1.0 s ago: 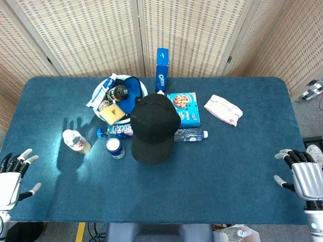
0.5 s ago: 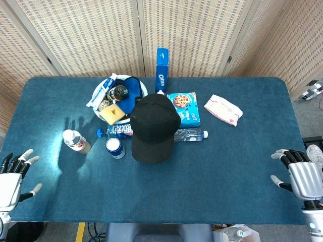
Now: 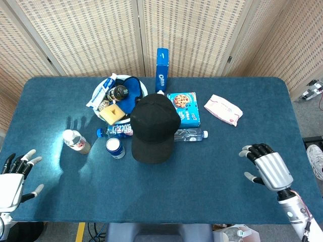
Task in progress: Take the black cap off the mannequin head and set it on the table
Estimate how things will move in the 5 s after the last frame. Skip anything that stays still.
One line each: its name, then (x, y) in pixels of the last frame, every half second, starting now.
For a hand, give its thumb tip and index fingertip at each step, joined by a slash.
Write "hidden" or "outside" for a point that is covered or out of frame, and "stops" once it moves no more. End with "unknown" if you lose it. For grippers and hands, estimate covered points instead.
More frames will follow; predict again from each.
black baseball cap: (154, 128) (154, 128) (154, 128) (154, 128) (154, 127) (153, 124) (152, 119) (148, 114) (144, 107) (146, 89) (161, 73)
right robot hand: (245, 173)/(240, 154) (208, 170)/(198, 154) (186, 166)/(176, 154) (171, 162)/(161, 153) (164, 159)/(154, 152) (160, 156)/(151, 149) (155, 150)/(147, 142) (149, 138)/(141, 129) (145, 123)/(138, 113) (149, 101)/(143, 91) (166, 87)/(163, 76)

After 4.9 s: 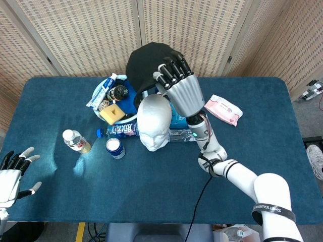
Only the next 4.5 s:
black baseball cap: (153, 71) (193, 81) (212, 94) (222, 105) (225, 115) (228, 122) stops
left robot hand: (40, 183)/(39, 156) (43, 184)/(42, 158) (42, 186)/(42, 159) (43, 186)/(42, 160) (45, 186)/(44, 160) (45, 186)/(45, 161) (44, 187)/(43, 161) stops
right robot hand: (158, 86)/(154, 75) (197, 92)/(196, 82) (217, 101)/(217, 93) (226, 111)/(225, 104) (229, 129)/(229, 120) (228, 143)/(228, 131) (225, 152)/(223, 130) (239, 151)/(239, 131) (274, 163)/(275, 143) (279, 176)/(278, 149)

